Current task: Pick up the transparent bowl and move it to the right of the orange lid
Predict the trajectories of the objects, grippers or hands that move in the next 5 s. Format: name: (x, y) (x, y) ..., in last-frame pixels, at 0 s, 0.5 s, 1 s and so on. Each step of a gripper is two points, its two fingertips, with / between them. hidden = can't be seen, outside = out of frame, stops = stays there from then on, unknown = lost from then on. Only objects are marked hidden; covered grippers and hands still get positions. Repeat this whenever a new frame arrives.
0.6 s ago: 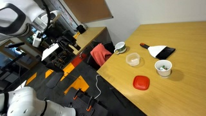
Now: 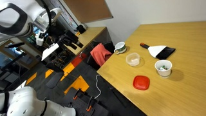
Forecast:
transparent plastic bowl: (133, 60) (133, 60) (133, 60) (133, 60) (133, 60) (133, 60) (133, 60) (133, 60) (132, 59) (130, 57) (130, 55)
gripper: (82, 46)/(76, 49) (105, 43)/(99, 44) (115, 48)/(109, 46) (116, 50)/(110, 48) (124, 57)/(117, 51) (130, 60)/(124, 53) (134, 63)/(128, 56) (136, 63)/(130, 57) (135, 64)/(131, 60) (133, 62)/(132, 61) (132, 55)/(131, 54)

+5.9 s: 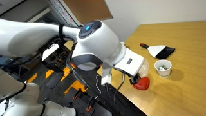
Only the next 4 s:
transparent plastic bowl: (139, 68) (143, 90) (152, 101) (163, 100) (169, 100) (179, 95) (189, 95) (192, 96) (192, 96)
gripper: (139, 78)/(139, 75) (141, 103)/(141, 100) (147, 114)/(148, 112) (159, 114)/(160, 111) (162, 114)/(162, 111) (174, 108)/(174, 105) (182, 107)/(182, 104) (190, 113)/(190, 98) (184, 113)/(185, 89)

